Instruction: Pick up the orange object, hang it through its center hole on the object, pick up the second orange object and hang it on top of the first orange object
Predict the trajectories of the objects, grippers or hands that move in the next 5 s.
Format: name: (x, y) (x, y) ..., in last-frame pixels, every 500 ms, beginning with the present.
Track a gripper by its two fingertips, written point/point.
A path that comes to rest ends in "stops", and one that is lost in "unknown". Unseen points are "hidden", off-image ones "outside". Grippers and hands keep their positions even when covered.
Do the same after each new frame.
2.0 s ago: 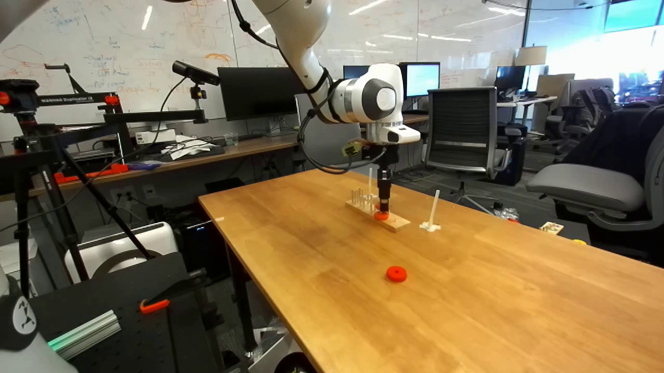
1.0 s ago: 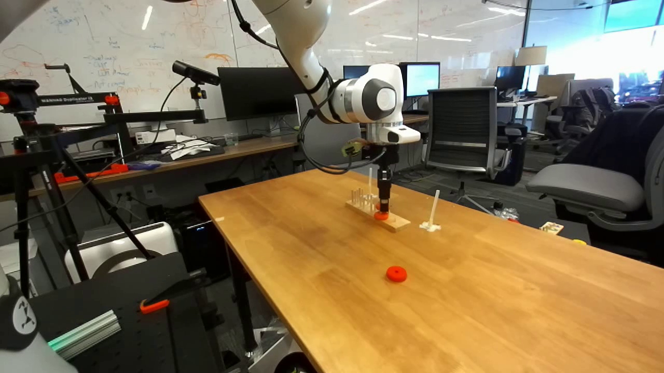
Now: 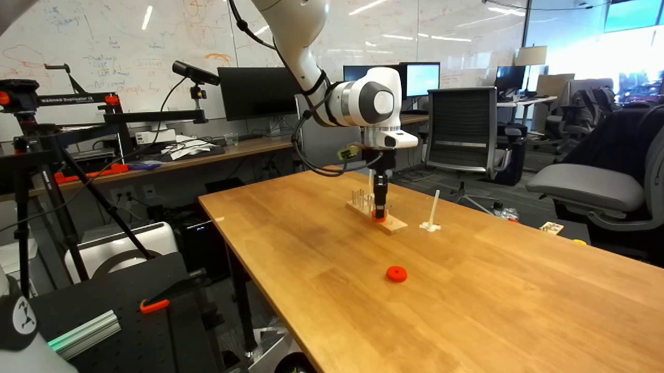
gripper: (380, 218)/(380, 213) (382, 219)/(382, 213) (382, 220)/(382, 213) (382, 220)/(382, 213) (386, 225)/(387, 220) (393, 222)/(393, 218) stops

